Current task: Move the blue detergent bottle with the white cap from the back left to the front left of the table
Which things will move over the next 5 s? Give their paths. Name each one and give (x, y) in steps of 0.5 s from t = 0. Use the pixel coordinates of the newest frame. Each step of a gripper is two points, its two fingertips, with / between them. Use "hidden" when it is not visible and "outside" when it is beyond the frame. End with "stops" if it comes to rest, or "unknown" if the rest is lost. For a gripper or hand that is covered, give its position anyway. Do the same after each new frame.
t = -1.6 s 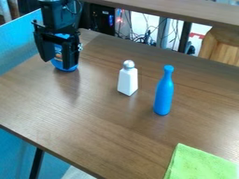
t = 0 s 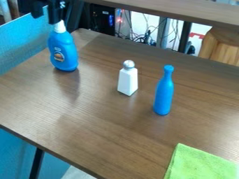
blue detergent bottle with white cap: (63, 48) (63, 48) (63, 48) (63, 49) (66, 45) (59, 47) (48, 61) (38, 77) (31, 90) stops
black robot gripper: (36, 17)/(53, 24) (36, 20)/(52, 25) (44, 25)/(59, 30) (49, 30)/(62, 34) (51, 28)/(62, 31) (42, 28)/(53, 31) (31, 42)/(43, 46) (22, 56)/(34, 63) (13, 70)/(24, 76) (18, 69)/(33, 79) (48, 60)/(64, 72)

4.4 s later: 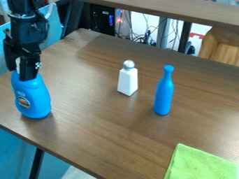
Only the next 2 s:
black robot gripper: (12, 70)/(27, 80) (42, 62)/(58, 73) (72, 53)/(89, 67) (105, 66)/(125, 82) (125, 83)/(149, 99)

